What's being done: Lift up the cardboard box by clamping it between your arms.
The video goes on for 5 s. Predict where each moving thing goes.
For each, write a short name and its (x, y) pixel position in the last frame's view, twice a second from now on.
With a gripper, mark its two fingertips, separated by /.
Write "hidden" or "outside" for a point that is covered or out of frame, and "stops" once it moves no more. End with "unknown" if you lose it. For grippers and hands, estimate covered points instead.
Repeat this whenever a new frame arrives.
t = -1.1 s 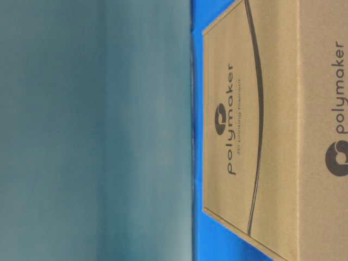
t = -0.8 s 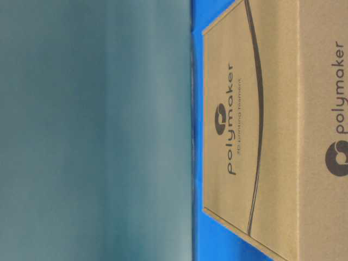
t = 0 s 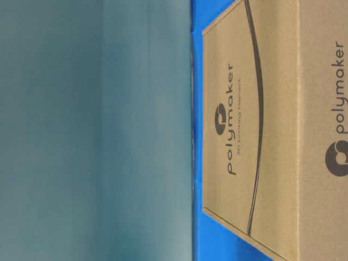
brown Polymaker cardboard box: (285, 126) (285, 126) (285, 126) (285, 127) (286, 127) (286, 128) (188, 127) (90, 126) (17, 119) (14, 116) (67, 117)

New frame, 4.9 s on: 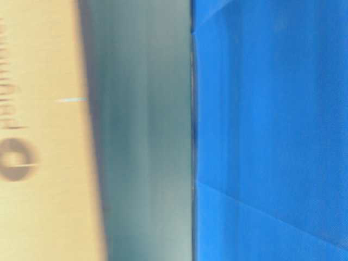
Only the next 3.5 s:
brown Polymaker cardboard box: (38, 117) (169, 119) (255, 119) (280, 123) (283, 124) stops
left gripper: outside (144, 224)/(159, 249) (224, 226)/(246, 249) (249, 227)/(272, 248) (251, 227)/(275, 247) (248, 253)/(273, 257) outside outside
right gripper: outside (154, 4)/(168, 0) (225, 9)/(245, 0) (255, 11)/(274, 0) (261, 9)/(281, 0) outside outside outside

